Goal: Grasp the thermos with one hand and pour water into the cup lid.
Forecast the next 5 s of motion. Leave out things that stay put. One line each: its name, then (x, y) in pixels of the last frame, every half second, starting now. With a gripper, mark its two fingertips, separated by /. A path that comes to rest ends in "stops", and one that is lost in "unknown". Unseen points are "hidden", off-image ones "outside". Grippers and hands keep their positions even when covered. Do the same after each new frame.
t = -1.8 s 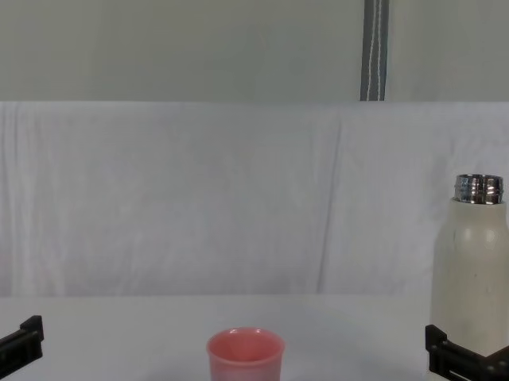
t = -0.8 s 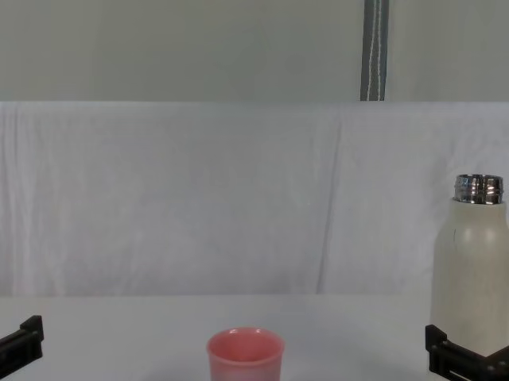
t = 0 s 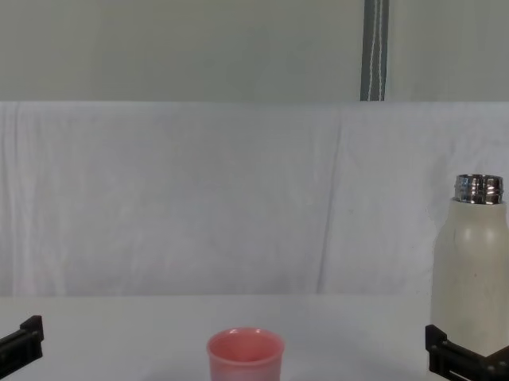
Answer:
right gripper: (430, 337)/(507, 319) (439, 335)/(507, 318) (452, 331)/(507, 314) (453, 325)/(507, 308) (451, 319)/(507, 303) (449, 313)/(507, 298) (444, 309)/(507, 294) (437, 308)/(507, 293) (431, 308)/(499, 293) (426, 308)/(489, 293) (423, 302)/(486, 286)

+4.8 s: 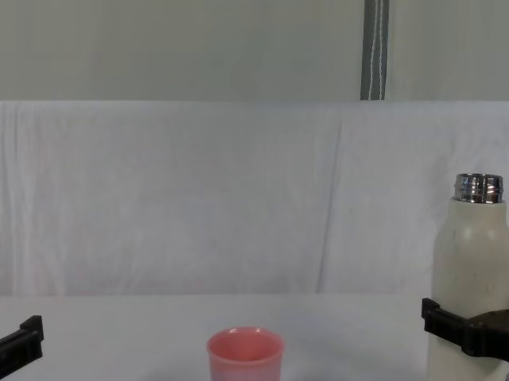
cream thermos bottle: (472, 291) (464, 276) (456, 261) (449, 246) (424, 236) (409, 248) (394, 268) (380, 290) (378, 298) (380, 291) (375, 289)
right gripper: (425, 308)/(488, 293) (420, 293)/(483, 276) (415, 279)/(478, 259) (410, 264)/(472, 242) (393, 266)/(445, 221) (383, 281)/(418, 219) (373, 303)/(399, 235) (363, 327)/(383, 255) (360, 335)/(374, 259) (363, 329)/(374, 253) (358, 326)/(364, 249)

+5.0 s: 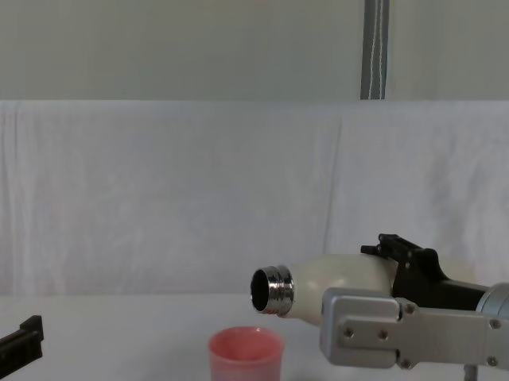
cream thermos bottle: (375, 289) (373, 289) (374, 287) (374, 282) (376, 277) (377, 275) (375, 278) (376, 276) (377, 275) (377, 273) (379, 259)
right gripper: (358, 326)/(364, 249) (357, 326)/(361, 249) (357, 323)/(361, 246) (358, 318)/(362, 241) (360, 313)/(363, 236) (361, 311)/(364, 234) (360, 314)/(362, 237) (361, 313)/(363, 235) (362, 312)/(363, 234) (362, 310)/(366, 233) (362, 296)/(378, 222)

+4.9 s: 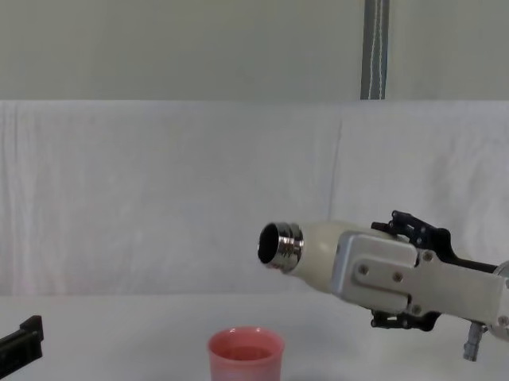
cream thermos bottle: (379, 265) (382, 236) (396, 213) (415, 197) (447, 194) (465, 219) (482, 243) (498, 265) (504, 280) (504, 287) (504, 288)
right gripper: (362, 302)/(375, 226) (363, 271)/(390, 205) (370, 245)/(410, 188) (383, 228)/(433, 179) (409, 221)/(471, 190) (425, 240)/(484, 215) (441, 259)/(498, 239) (455, 277)/(507, 261) (460, 291)/(507, 277) (459, 298)/(507, 285) (460, 301)/(507, 287)

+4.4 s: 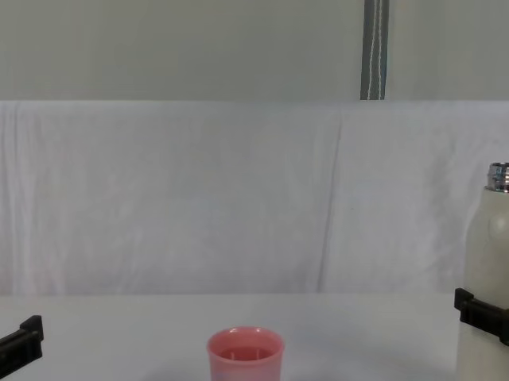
right gripper: (459, 298)/(507, 285) (459, 300)/(507, 287) (460, 303)/(507, 289) (460, 306)/(507, 291) (460, 306)/(507, 292) (462, 305)/(507, 291) (465, 302)/(507, 288) (468, 301)/(507, 287) (475, 304)/(507, 289) (491, 305)/(507, 290) (494, 310)/(507, 294)

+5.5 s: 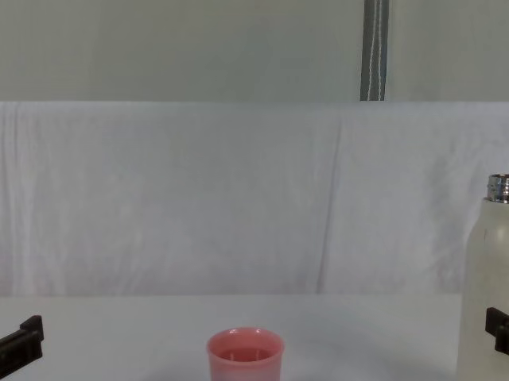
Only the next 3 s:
right gripper: (491, 320)/(507, 302) (460, 329)/(501, 311) (429, 338)/(494, 320) (418, 352)/(492, 333) (420, 361)/(494, 343) stops

